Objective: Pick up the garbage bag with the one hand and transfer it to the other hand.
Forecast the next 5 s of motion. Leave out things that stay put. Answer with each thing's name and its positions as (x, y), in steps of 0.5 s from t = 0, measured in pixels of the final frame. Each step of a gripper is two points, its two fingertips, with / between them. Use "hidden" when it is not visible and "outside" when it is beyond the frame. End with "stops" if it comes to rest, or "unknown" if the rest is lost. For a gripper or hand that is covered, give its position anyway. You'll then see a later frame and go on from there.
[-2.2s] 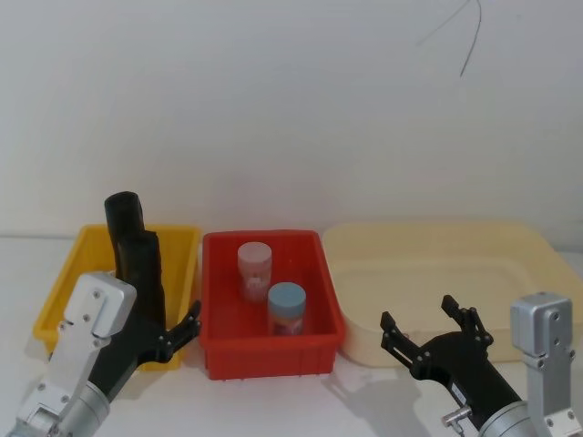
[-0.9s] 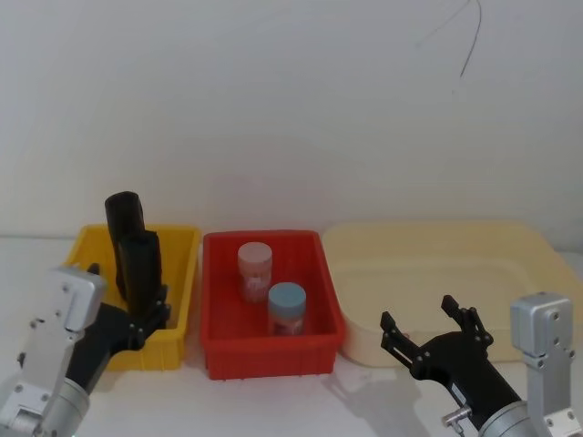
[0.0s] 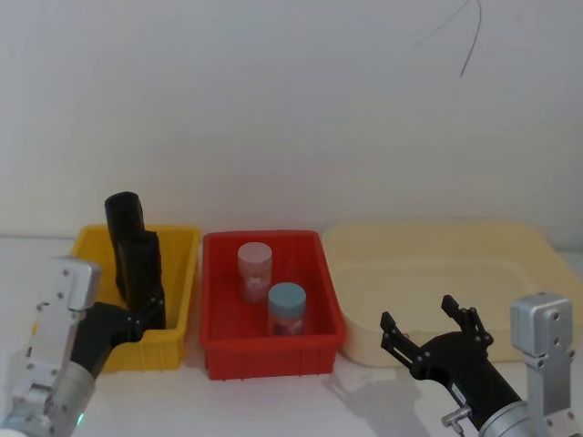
black garbage bag roll: (143, 283) (143, 283) (143, 283) (151, 258) (178, 198) (227, 183) (281, 189) (326, 222) (340, 240) (345, 245) (346, 247)
robot's left gripper: (96, 273)/(156, 288) (114, 262)/(172, 276) (126, 246)/(169, 256) (141, 222)/(169, 228) (170, 153)/(194, 161) (219, 118)/(241, 127) (291, 140)/(311, 152) (339, 177)/(357, 191) (353, 195)/(370, 209) (357, 200)/(374, 214) (358, 201)/(375, 215)
robot's right gripper: (383, 321)/(441, 303) (383, 321)/(441, 303) (383, 321)/(441, 303) (383, 321)/(441, 303) (383, 321)/(441, 303) (383, 321)/(441, 303) (383, 321)/(441, 303) (383, 321)/(441, 303) (382, 321)/(440, 303) (356, 317)/(413, 298) (333, 313)/(388, 294)

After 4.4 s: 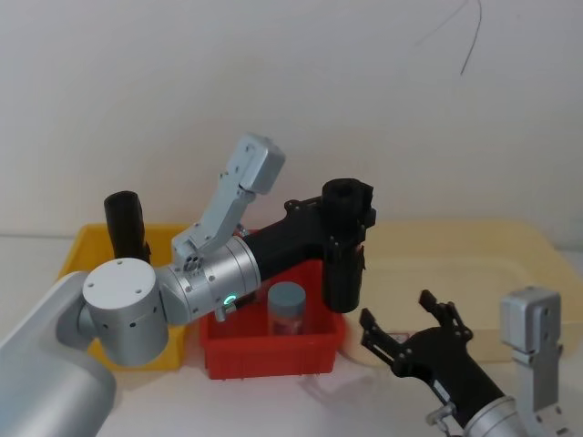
black garbage bag roll: (344, 245) (345, 247) (346, 248) (346, 248) (346, 248) (347, 247) (353, 243) (383, 231) (433, 231) (455, 277) (465, 286)
robot's left gripper: (356, 199)/(373, 213) (358, 201)/(375, 215) (358, 202)/(375, 216) (358, 202)/(375, 216) (358, 202)/(375, 216) (358, 202)/(375, 216) (353, 197)/(382, 221) (346, 192)/(389, 227) (346, 192)/(389, 227) (345, 192)/(389, 228) (320, 187)/(366, 220)
robot's right gripper: (363, 319)/(420, 299) (337, 314)/(392, 295) (323, 307)/(376, 287) (310, 291)/(362, 270) (305, 278)/(353, 260) (316, 267)/(343, 258) (320, 264)/(348, 256) (348, 252)/(376, 247) (408, 236)/(438, 235) (466, 223)/(521, 226) (485, 188)/(547, 190)

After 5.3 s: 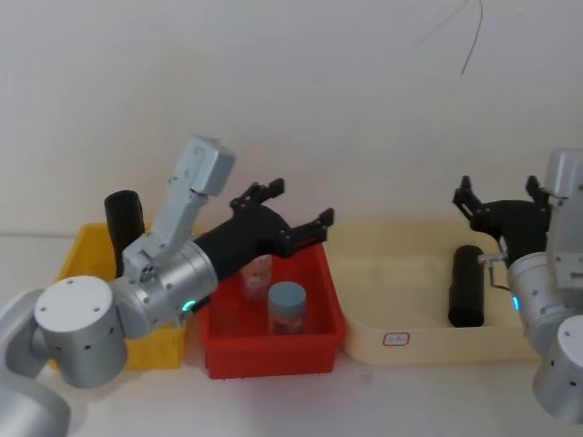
robot's left gripper: (284, 182)/(332, 213) (252, 174)/(301, 204) (243, 169)/(291, 199) (230, 168)/(279, 197) (221, 172)/(271, 201) stops
robot's right gripper: (460, 185)/(523, 183) (397, 213)/(457, 202) (330, 262)/(386, 240) (280, 302)/(334, 273) (264, 312)/(318, 284) (272, 311)/(323, 287) (271, 313)/(320, 290) (266, 315)/(315, 291) (262, 318)/(310, 293) (260, 319)/(308, 295) (261, 313)/(305, 292)

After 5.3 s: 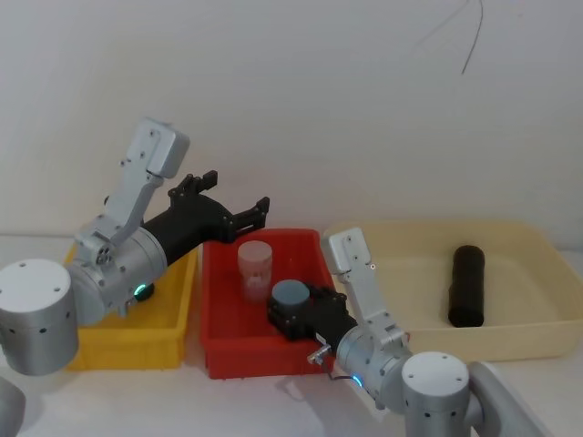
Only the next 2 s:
small jar with blue lid: (290, 309) (327, 266) (364, 223) (394, 241) (399, 283)
robot's right gripper: (269, 306)/(301, 291) (281, 277)/(314, 264) (334, 206)/(369, 198) (385, 204)/(421, 197) (382, 236)/(434, 224)

